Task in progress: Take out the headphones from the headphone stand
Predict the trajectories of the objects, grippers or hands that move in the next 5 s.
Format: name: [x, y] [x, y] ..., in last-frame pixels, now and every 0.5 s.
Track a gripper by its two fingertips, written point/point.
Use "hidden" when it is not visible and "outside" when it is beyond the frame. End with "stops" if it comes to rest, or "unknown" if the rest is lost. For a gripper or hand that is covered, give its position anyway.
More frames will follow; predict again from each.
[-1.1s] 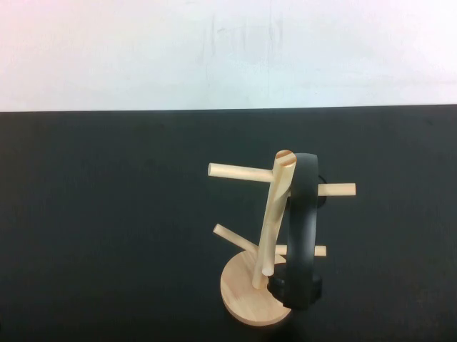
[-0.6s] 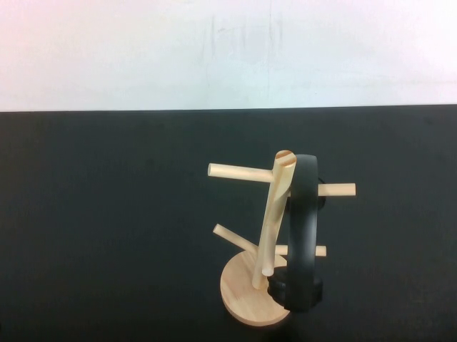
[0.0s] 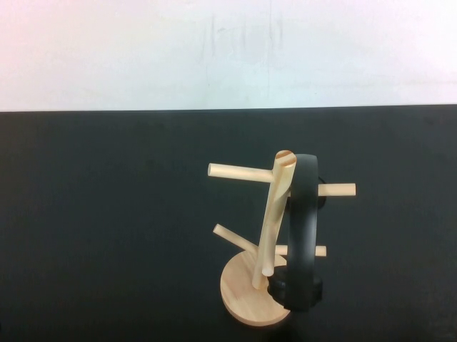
black headphones: [301, 234] [301, 234] [301, 233] [301, 233] [301, 234] [300, 234] [300, 233] [305, 228] [322, 212] [373, 182] [398, 219]
robot's right gripper: outside outside outside outside [405, 233]/[405, 233] [326, 227]/[342, 228] [308, 218]/[321, 220] [308, 213]/[314, 214] [310, 214]/[310, 213] [384, 179]/[385, 179] outside

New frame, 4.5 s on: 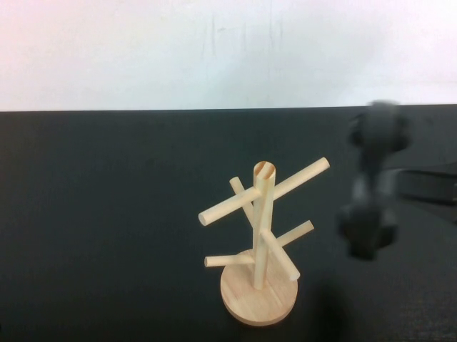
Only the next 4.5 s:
black headphones: [373, 182] [398, 219] [423, 257] [429, 282] [410, 289] stops
robot's right gripper: [384, 179]/[385, 179] outside [452, 240]/[455, 241] [387, 238]/[408, 248] [413, 201]/[414, 201] outside outside outside outside outside

